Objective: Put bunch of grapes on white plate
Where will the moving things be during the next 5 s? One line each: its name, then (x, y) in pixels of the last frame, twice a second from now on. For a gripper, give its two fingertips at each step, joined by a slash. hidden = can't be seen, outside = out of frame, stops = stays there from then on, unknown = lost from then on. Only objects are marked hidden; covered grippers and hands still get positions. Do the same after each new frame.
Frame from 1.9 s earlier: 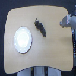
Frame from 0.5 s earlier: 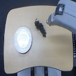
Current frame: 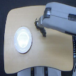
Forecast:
bunch of dark grapes: (41, 28) (41, 28) (41, 28) (41, 28) (41, 28) (41, 28) (41, 28) (41, 28) (41, 26) (41, 25) (42, 23)
robot gripper: (40, 27)/(50, 28) (36, 26)/(46, 27) (33, 25)/(43, 26) (35, 26)/(44, 27) (36, 27)/(43, 27) (37, 27)/(42, 27) (38, 26)/(41, 26) (39, 24)/(42, 24) (39, 23)/(42, 23) (40, 21)/(43, 22) (40, 19)/(43, 19)

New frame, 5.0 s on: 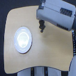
bunch of dark grapes: (42, 23) (39, 28) (29, 41) (22, 47) (19, 45) (19, 40) (19, 38) (22, 38) (23, 38) stops
robot gripper: (40, 19)/(43, 19) (37, 24)/(40, 25) (27, 38)/(30, 37) (20, 44)/(23, 43) (17, 42)/(21, 41) (17, 37)/(20, 37) (17, 35)/(21, 35) (17, 34)/(25, 34) (17, 32)/(26, 32) (16, 30)/(26, 30) (15, 27)/(26, 28)

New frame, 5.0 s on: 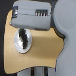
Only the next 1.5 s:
robot gripper: (15, 27)/(26, 28) (26, 23)/(37, 23) (37, 19)/(48, 19) (48, 14)/(59, 15)

